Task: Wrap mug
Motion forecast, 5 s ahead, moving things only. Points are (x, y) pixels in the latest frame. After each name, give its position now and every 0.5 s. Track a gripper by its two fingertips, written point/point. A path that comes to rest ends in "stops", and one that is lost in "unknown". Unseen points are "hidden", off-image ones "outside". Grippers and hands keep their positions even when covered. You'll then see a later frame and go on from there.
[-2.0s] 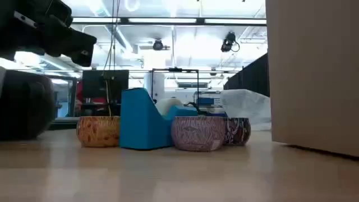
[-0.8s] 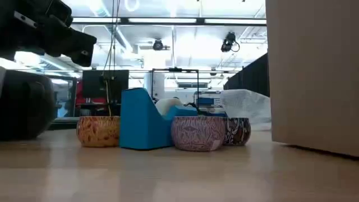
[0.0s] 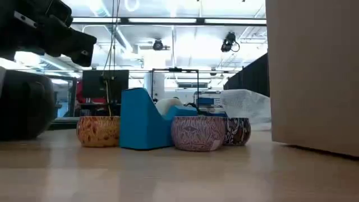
left gripper: (95, 39)/(89, 65) (95, 39)/(89, 65) (101, 27)/(97, 43) (106, 15)/(105, 20) (108, 14)/(108, 17) (109, 16)/(109, 20) (112, 0)/(110, 1) outside outside outside outside

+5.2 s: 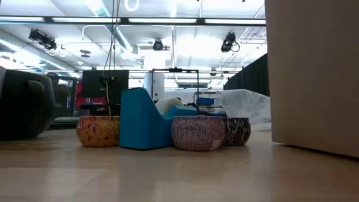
cardboard box: (322, 70) (322, 68) (317, 62) (292, 42) (267, 22) (233, 12) (183, 44) (189, 57) (200, 54) (178, 63) (183, 65)
left gripper: outside outside outside outside outside outside outside (145, 15)/(143, 17) (149, 22)/(146, 24) (143, 10)/(141, 12) (144, 12)/(142, 13)
right gripper: outside outside outside outside outside (273, 68)/(274, 70) (270, 74)/(270, 77) (265, 72)/(266, 75) (261, 64)/(262, 67) (259, 66)/(260, 69) (255, 82)/(256, 86)

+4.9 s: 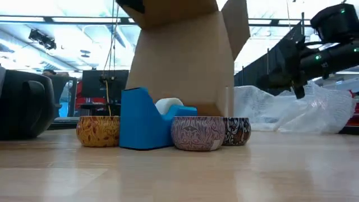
cardboard box: (182, 65) (186, 66) (177, 66) (174, 68) (172, 69) (170, 72) (169, 75) (170, 75) (172, 76) stops
left gripper: (145, 12)/(142, 13) (143, 12)/(141, 13) outside outside outside outside (114, 20)/(112, 22) (112, 30)/(110, 34) (117, 26)/(113, 33) (120, 23)/(115, 31) (124, 19)/(118, 28)
right gripper: (256, 82)/(257, 85) (251, 83)/(252, 86) (231, 81)/(232, 85) (227, 78)/(228, 81) (223, 74)/(225, 77) (241, 76)/(243, 78) (265, 79)/(267, 80) (248, 80)/(251, 80) (240, 83)/(242, 84) (241, 95)/(246, 94) (246, 103)/(252, 101)

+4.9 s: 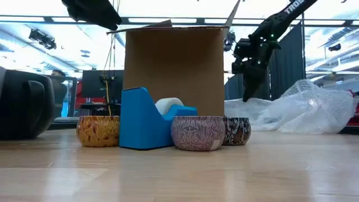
bubble wrap sheet: (280, 113) (284, 112) (285, 71) hidden hidden hidden (214, 7) (213, 4) (265, 34) (279, 70) (243, 95)
left gripper: (122, 21)/(116, 30) (129, 10)/(123, 19) outside outside outside outside outside outside outside outside (197, 61)/(194, 63)
right gripper: (244, 102)/(251, 100) (252, 107)/(255, 107) (272, 38)/(275, 40) outside outside outside outside outside outside outside (313, 54)/(337, 61)

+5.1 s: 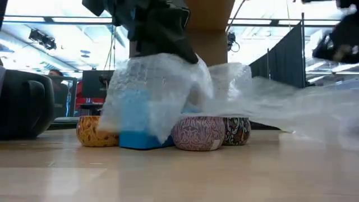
bubble wrap sheet: (236, 100) (240, 99) (245, 98) (246, 101) (251, 89) (265, 70) (274, 70) (283, 70) (269, 79) (220, 100) (188, 95)
left gripper: (197, 61)/(194, 63) (202, 57)/(198, 59) (206, 53)/(202, 55) (209, 50)/(205, 53) (208, 39)/(204, 42) (203, 28)/(200, 30) outside outside outside (154, 0)/(149, 2) (91, 4)/(88, 7)
right gripper: (313, 54)/(337, 61) (305, 50)/(339, 76) (296, 46)/(341, 92) (307, 92)/(342, 137) (320, 93)/(337, 102) (307, 12)/(311, 15) outside outside outside (255, 47)/(260, 48) (247, 58)/(252, 58)

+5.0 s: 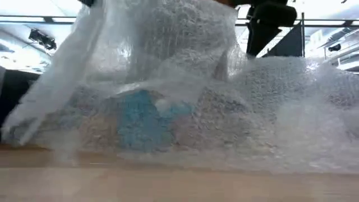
bubble wrap sheet: (188, 95) (176, 93) (176, 97) (177, 100) (172, 98) (167, 93) (164, 92) (172, 102) (186, 105) (197, 105) (194, 104)
blue tape dispenser: (154, 121) (154, 121) (154, 121) (154, 121) (151, 120) (148, 120) (145, 120) (146, 120) (155, 120) (167, 120) (167, 120)
pink patterned tin: (198, 134) (198, 134) (198, 134) (198, 134) (193, 131) (188, 129) (183, 127) hidden hidden hidden hidden
left gripper: (91, 4)/(88, 7) outside outside outside outside outside (77, 28)/(72, 33) (120, 64)/(114, 71) (121, 110)/(75, 118) (147, 99)/(68, 110) (163, 59)/(125, 70)
right gripper: (247, 58)/(252, 58) (249, 96)/(255, 98) (241, 114)/(253, 116) (238, 126)/(259, 127) (225, 123)/(247, 125) (207, 117)/(230, 119) (194, 100)/(216, 104) (193, 47)/(215, 55) (201, 25)/(231, 36) (216, 11)/(258, 22) outside

